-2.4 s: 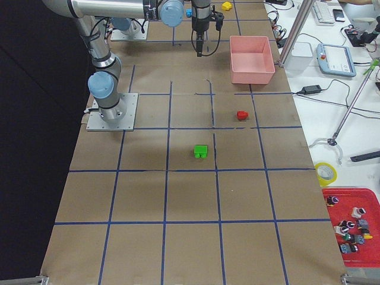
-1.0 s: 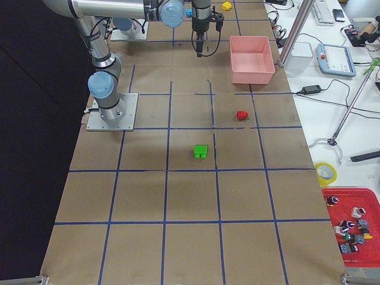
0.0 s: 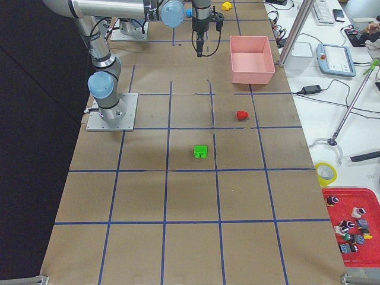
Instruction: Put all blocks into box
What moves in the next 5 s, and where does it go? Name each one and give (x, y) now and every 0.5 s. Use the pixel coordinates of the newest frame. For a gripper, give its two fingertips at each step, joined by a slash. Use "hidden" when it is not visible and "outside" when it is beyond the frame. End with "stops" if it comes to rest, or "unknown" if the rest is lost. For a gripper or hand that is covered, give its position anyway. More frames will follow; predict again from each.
robot's left gripper: outside outside (195, 1)/(198, 7) (196, 8)/(198, 14) (195, 11)/(197, 17) (194, 12)/(196, 17) (193, 13)/(194, 17) (195, 6)/(196, 10) outside outside (240, 4)/(240, 8)
robot's right gripper: (201, 45)/(200, 57) (201, 45)/(200, 57) (201, 50)/(201, 62) (204, 73)/(206, 87) (201, 99)/(203, 114) (199, 118)/(198, 133) (200, 133)/(200, 148) (201, 140)/(203, 155) (201, 143)/(204, 158) (200, 145)/(202, 160) (200, 147)/(202, 159)

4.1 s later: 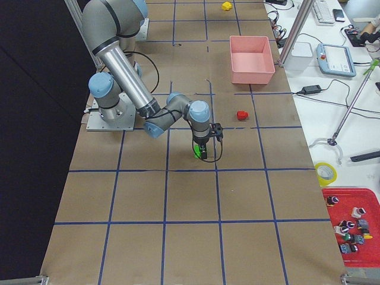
green block: (201, 151) (202, 152) (204, 152) (210, 145) (227, 117) (241, 90) (239, 64) (238, 41) (244, 41) (250, 40) (254, 50)
blue block: hidden hidden hidden (248, 30) hidden hidden hidden (248, 55) stops
robot's left gripper: outside outside (244, 11)/(244, 16) (251, 35)/(252, 40) (252, 44)/(253, 49) (251, 25)/(254, 33) outside/(244, 5) outside outside outside outside
robot's right gripper: (201, 144)/(203, 159) (200, 146)/(202, 160) (201, 148)/(202, 158) (208, 149)/(210, 159) (229, 129)/(234, 138) (243, 83)/(248, 91) (236, 47)/(237, 56) (239, 37)/(240, 46) (246, 35)/(247, 44) (252, 34)/(254, 44) (253, 33)/(255, 46)

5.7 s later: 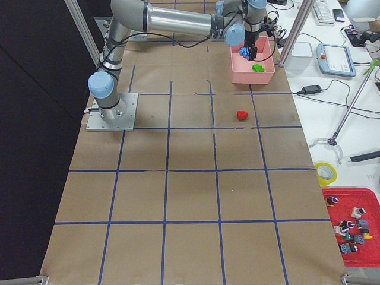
red block: (242, 115) (242, 115) (242, 115) (242, 115) (242, 115) (242, 115) (243, 113) (248, 101) (252, 90) hidden hidden
yellow tape roll: (325, 173) (325, 173) (325, 173) (325, 173) (327, 173) (331, 171) (335, 170) hidden hidden hidden hidden
robot's left gripper: outside (225, 1)/(235, 3) (222, 5)/(232, 7) (222, 6)/(231, 9) (222, 7)/(230, 9) (223, 7)/(230, 9) (226, 2)/(232, 4) outside outside outside outside/(237, 2)
robot's right gripper: (247, 48)/(251, 61) (245, 73)/(248, 84) (237, 96)/(238, 109) (237, 103)/(237, 116) (242, 103)/(243, 117) (241, 107)/(243, 119) (240, 111)/(241, 120) (237, 110)/(238, 115) (245, 92)/(246, 97) (244, 62)/(245, 68) (247, 43)/(248, 50)

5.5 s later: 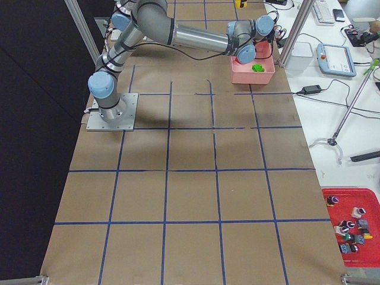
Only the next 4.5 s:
yellow block: (240, 3) (249, 24) (254, 42) (253, 55) (252, 65) stops
robot's left gripper: (239, 4)/(242, 9) (248, 23)/(251, 28) (253, 41)/(257, 45) (251, 36)/(257, 43) (237, 20)/(242, 28) outside/(226, 7) outside outside outside outside
robot's right gripper: (247, 36)/(249, 52) (242, 43)/(243, 58) (224, 43)/(226, 56) (206, 41)/(208, 53) (194, 44)/(196, 56) (192, 47)/(194, 59) stops

